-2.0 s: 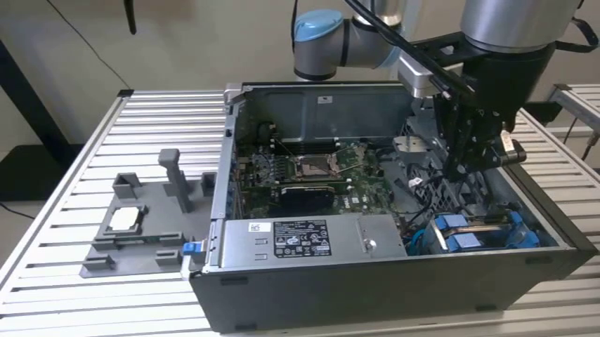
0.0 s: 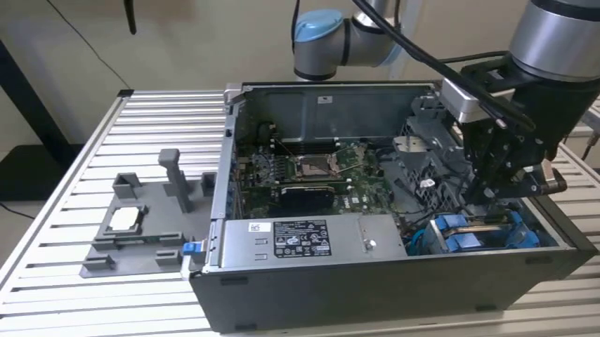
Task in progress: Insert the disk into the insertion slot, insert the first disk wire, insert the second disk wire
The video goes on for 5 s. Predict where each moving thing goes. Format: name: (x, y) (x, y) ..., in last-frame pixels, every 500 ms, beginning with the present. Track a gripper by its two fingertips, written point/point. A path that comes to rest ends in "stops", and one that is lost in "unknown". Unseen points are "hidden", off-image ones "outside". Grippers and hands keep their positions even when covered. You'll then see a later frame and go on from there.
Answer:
gripper: (473, 196)/(476, 199) (478, 203)/(481, 207) (477, 207)/(480, 210) (477, 208)/(479, 212) (476, 209)/(478, 213) stops

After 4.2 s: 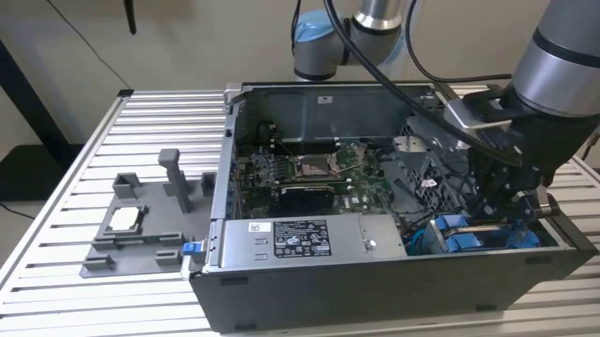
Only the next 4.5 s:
gripper: (476, 212)/(478, 216) (476, 213)/(478, 217) (476, 213)/(478, 217) (475, 213)/(477, 217) (475, 213)/(477, 217) (473, 210)/(478, 219) (475, 207)/(480, 216) (479, 202)/(484, 211) (484, 194)/(490, 203) (486, 191)/(492, 200)

